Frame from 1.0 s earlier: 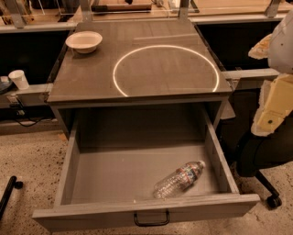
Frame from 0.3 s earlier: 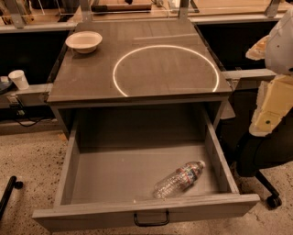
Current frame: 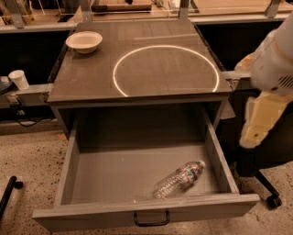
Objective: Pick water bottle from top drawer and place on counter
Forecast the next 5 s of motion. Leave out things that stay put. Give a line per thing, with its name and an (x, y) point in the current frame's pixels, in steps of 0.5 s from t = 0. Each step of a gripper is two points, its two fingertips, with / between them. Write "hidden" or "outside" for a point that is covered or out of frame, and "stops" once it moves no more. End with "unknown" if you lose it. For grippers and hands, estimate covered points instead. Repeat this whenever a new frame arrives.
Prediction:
clear plastic water bottle: (179, 180) (179, 180) (179, 180) (179, 180) (179, 180) (179, 180) (178, 183) (174, 181) (166, 166) (159, 126) (157, 106)
robot gripper with yellow fingers: (236, 68)/(246, 145) (209, 108)/(229, 178) (208, 123)/(226, 191) (197, 130)/(225, 188) (186, 136)/(224, 186) (177, 146)/(223, 188) (176, 162)/(211, 191) (175, 166)/(197, 186) (169, 151)/(188, 170) (166, 113)/(180, 133) (166, 94)/(178, 112)

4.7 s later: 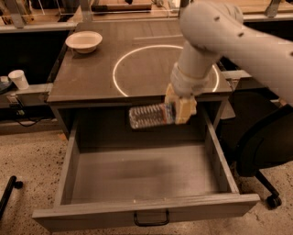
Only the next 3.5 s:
clear plastic water bottle: (158, 115) (157, 102) (156, 89) (154, 77) (153, 64) (154, 60) (156, 64) (157, 67)
robot gripper with yellow fingers: (166, 103)/(179, 123) (166, 89)/(177, 106) (166, 78)/(174, 94) (165, 68)/(171, 84) (164, 58)/(168, 74) (164, 56)/(167, 71) (165, 61)/(168, 76) (166, 66)/(168, 80)

